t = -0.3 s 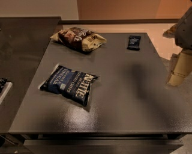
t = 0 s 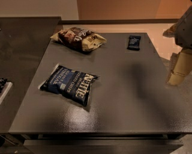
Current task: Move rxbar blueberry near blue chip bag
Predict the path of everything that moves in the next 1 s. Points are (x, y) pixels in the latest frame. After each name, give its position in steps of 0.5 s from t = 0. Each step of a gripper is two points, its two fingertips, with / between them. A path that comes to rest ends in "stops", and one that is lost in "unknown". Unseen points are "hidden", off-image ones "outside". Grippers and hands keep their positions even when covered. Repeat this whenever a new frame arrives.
robot gripper with tan fingers: (169, 87)/(164, 35) (163, 89)/(163, 45) (157, 89)/(163, 54)

